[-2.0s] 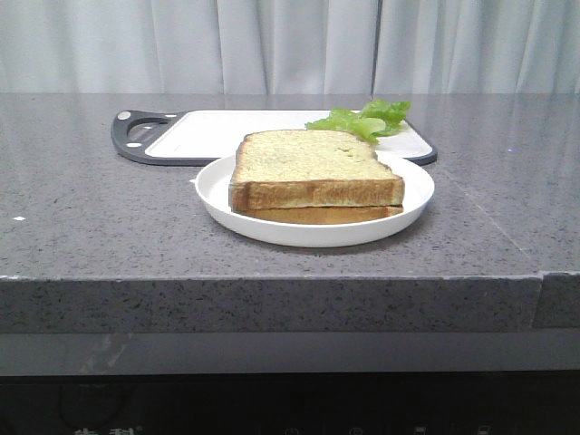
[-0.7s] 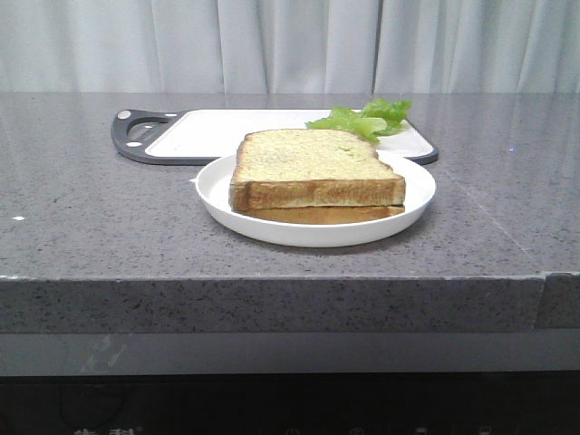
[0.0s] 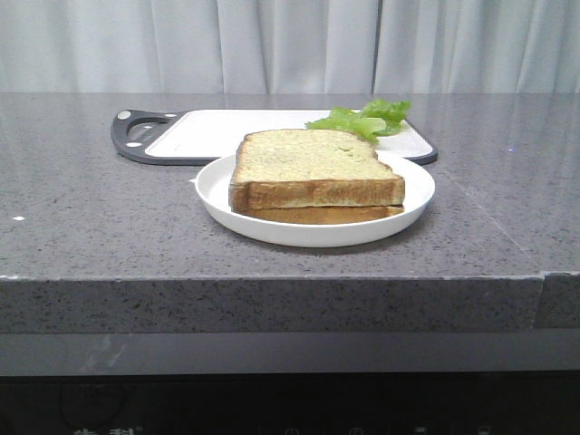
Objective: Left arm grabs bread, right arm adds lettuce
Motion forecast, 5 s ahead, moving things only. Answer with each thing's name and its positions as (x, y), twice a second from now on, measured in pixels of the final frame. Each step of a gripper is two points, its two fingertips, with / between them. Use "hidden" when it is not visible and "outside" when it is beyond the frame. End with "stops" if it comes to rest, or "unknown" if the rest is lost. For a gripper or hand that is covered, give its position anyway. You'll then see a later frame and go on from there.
slice of bread: (313, 168) (313, 168) (313, 168) (313, 168) (313, 168) (313, 167) (308, 159) (268, 90) (188, 23) (106, 53) (60, 71)
robot's left gripper: outside outside outside (144, 122)/(193, 100) (222, 158)/(267, 133) (235, 175)/(270, 156) (254, 166)/(260, 162) (231, 43)/(236, 39) outside outside outside
robot's right gripper: outside outside outside outside outside outside outside outside outside (548, 53)/outside (444, 45)/(477, 65)

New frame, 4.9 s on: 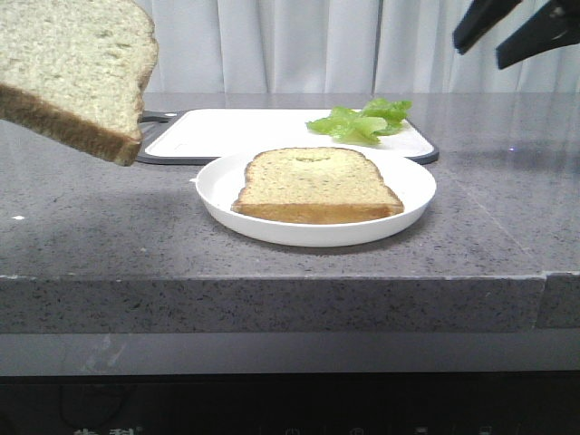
green lettuce leaf: (361, 121) (361, 121) (360, 121) (340, 109) (355, 59) (334, 48) (311, 68) (287, 131) (300, 157) (303, 161) (303, 161)
robot's right gripper: (458, 39)/(493, 59) (406, 80)/(434, 100) (362, 95)/(393, 119) (360, 112)/(362, 113) (364, 34)/(366, 37) outside (309, 18)/(311, 23) (308, 98)/(309, 101) (322, 120)/(351, 158) (421, 45)/(460, 78) outside

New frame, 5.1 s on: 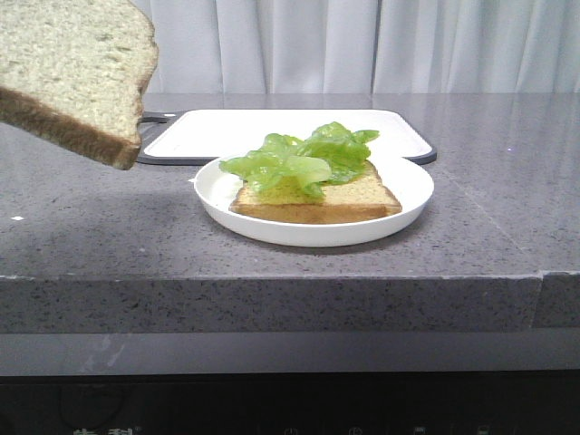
slice of bread: (59, 74) (138, 44) (254, 101) (304, 128) (309, 135) (312, 139) stops
green lettuce leaf: (303, 161) (303, 161) (301, 169) stops
robot's left gripper: outside outside (226, 68)/(229, 63) (257, 116)/(260, 112) (245, 135)/(268, 96) (131, 98)/(163, 67) outside outside stops

